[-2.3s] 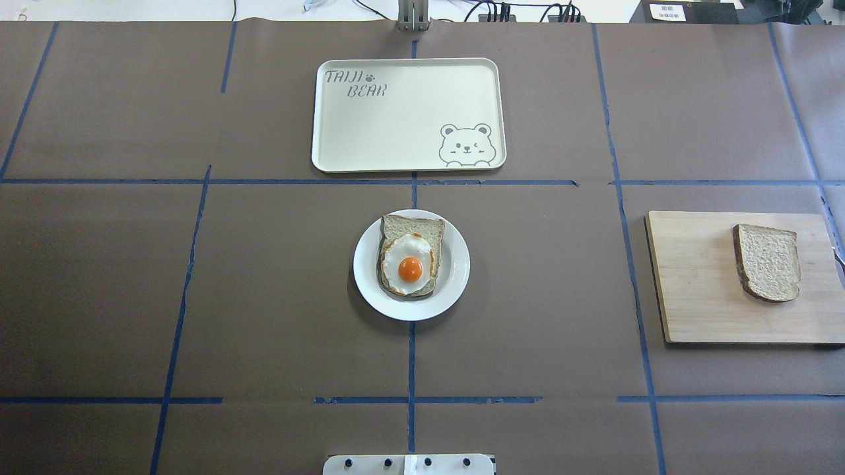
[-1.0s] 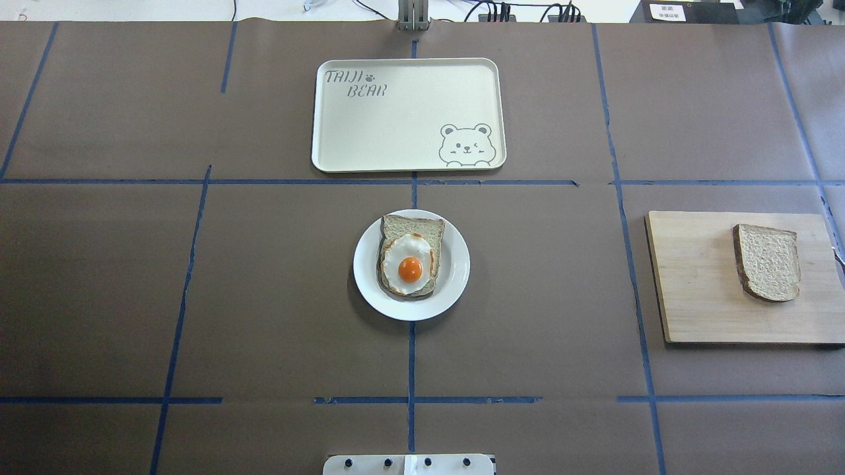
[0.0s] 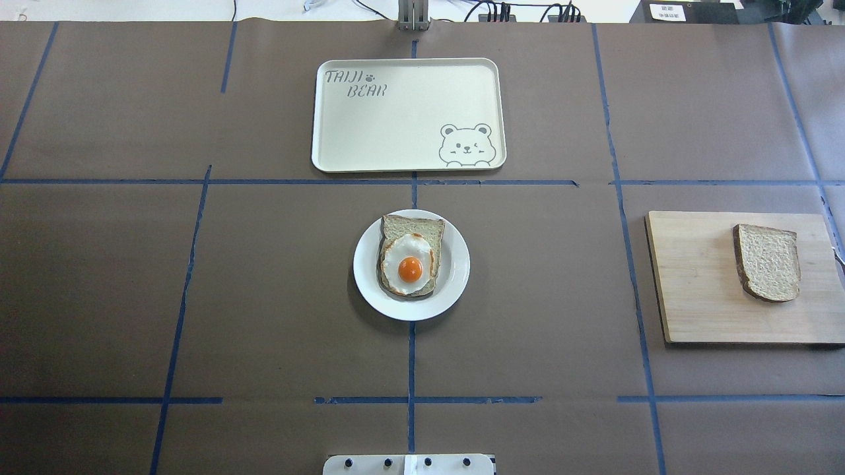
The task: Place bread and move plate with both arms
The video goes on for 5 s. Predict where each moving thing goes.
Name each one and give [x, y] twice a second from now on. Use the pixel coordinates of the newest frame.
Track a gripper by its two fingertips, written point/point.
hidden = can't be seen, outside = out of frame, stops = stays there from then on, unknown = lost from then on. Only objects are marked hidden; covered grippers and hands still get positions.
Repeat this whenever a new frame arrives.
plain bread slice: [767, 263] [767, 263] [767, 263] [767, 263] [767, 263] [767, 263] [766, 262] [765, 262] [758, 261] [745, 256] [732, 229]
robot's right gripper: outside outside [831, 212]/outside [790, 236]/[837, 244] [774, 255]/[820, 261] [771, 263]/[817, 268] [774, 265]/[808, 269] [784, 266]/[791, 267] [783, 264]/[785, 264] [772, 258]/[774, 259] [775, 233]/[776, 233]

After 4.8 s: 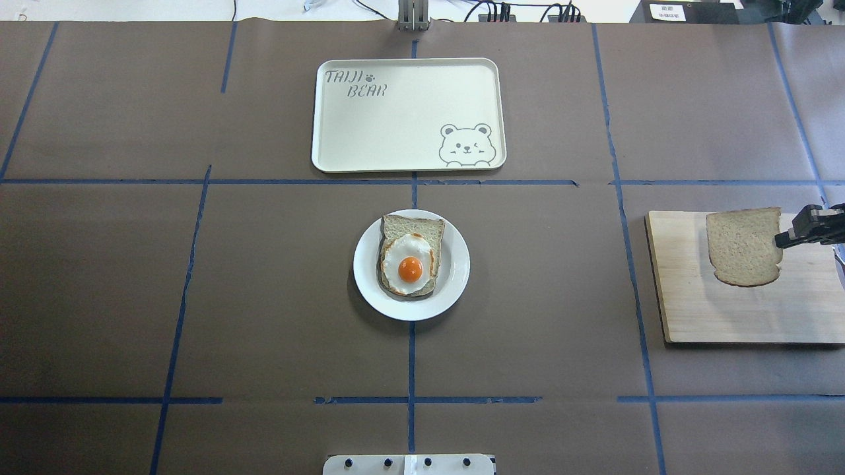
plain bread slice: [745, 247] [712, 200] [620, 211] [518, 231] [417, 251] [398, 255] [406, 253] stops
robot's right gripper: [775, 243]/[776, 244] [748, 199]/[749, 200] [624, 153]/[625, 153] [467, 183]/[468, 184] [417, 247]/[419, 248] [422, 258]/[424, 258] [435, 251]/[436, 251] [432, 257]/[433, 258] [428, 249]/[445, 252] [451, 202]/[491, 213] [523, 145]/[565, 158]

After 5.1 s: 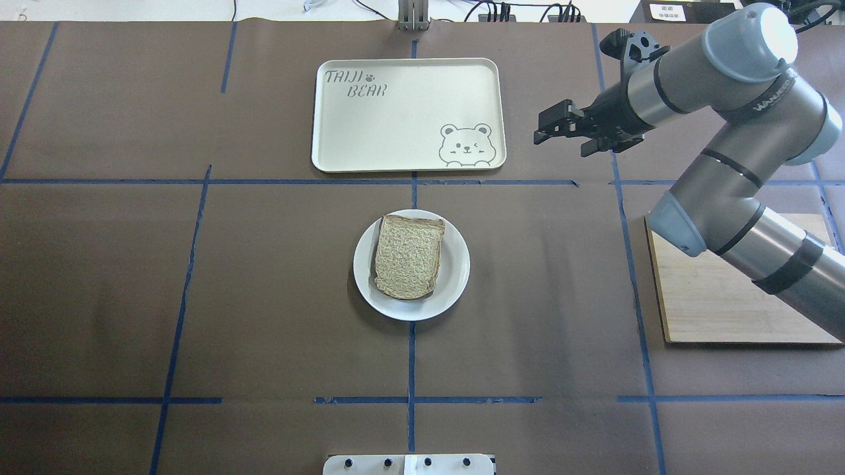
robot's left gripper: outside [70, 168]/[110, 152] [192, 193]/[231, 171] [294, 239]/[330, 218] [327, 262]/[354, 248] [338, 263]/[364, 250] [344, 269]/[367, 257] [350, 274]/[371, 264] [356, 280]/[377, 270] [358, 279]/[377, 270] [364, 278]/[381, 270]
robot's right gripper: [537, 142]/[580, 153] [642, 143]/[690, 137] [755, 156]/[803, 146] [797, 153]/outside [811, 167]/outside [815, 170]/outside [815, 171]/outside [820, 173]/outside [824, 171]/outside stops

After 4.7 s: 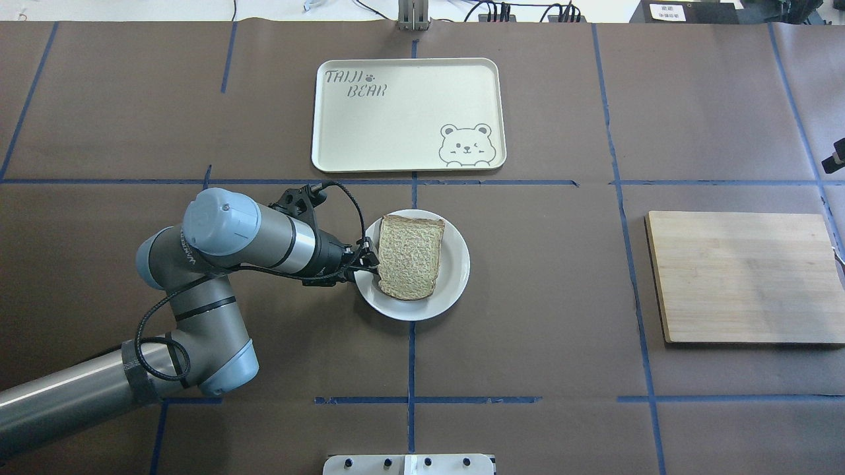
plain bread slice: [411, 257] [415, 255] [428, 248] [437, 246] [452, 238] [461, 212] [449, 163] [434, 116] [420, 96] [412, 92] [407, 93]
round white plate: [412, 264] [418, 263] [431, 256] [439, 255] [447, 250] [456, 224] [449, 177] [435, 129] [420, 107] [412, 102] [407, 104]
bread slice with egg topping: [412, 256] [416, 255] [428, 248] [436, 247] [447, 242] [455, 218] [446, 171] [429, 125] [415, 104] [408, 99] [405, 101]
robot's left gripper: [360, 279]/[378, 270] [366, 278]/[382, 270] [380, 274]/[388, 269] [392, 269]/[397, 266] [407, 257]/[409, 256] [417, 240]/[418, 238] [414, 204]/[415, 202] [407, 151]/[407, 149] [392, 129]/[393, 127] [389, 128]/[390, 126] [375, 129]/[384, 110]
robot's right gripper: [825, 170]/outside [826, 170]/outside [829, 169]/outside [831, 168]/outside [834, 170]/outside [838, 169]/outside stops

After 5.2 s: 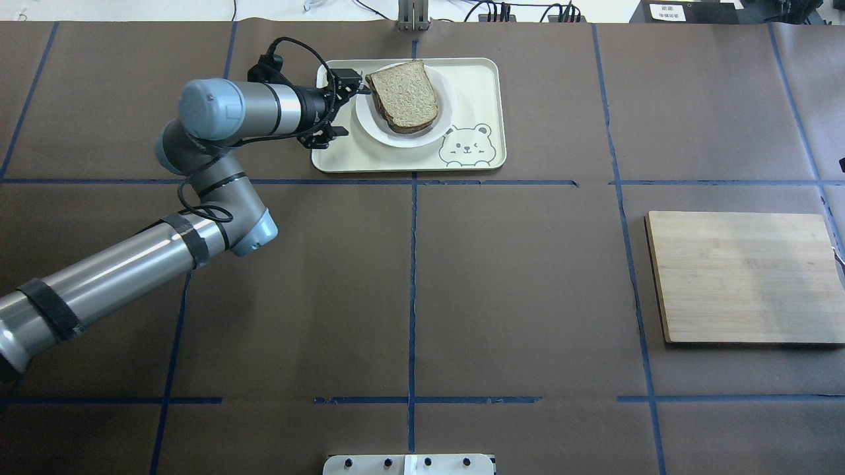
robot's left gripper: [349, 130]/[367, 96] [270, 125]/[302, 91] [128, 98]/[166, 72] outside/[27, 83] outside outside outside outside outside stops
robot's right gripper: [842, 169]/outside [843, 170]/outside outside outside outside outside outside outside outside outside outside

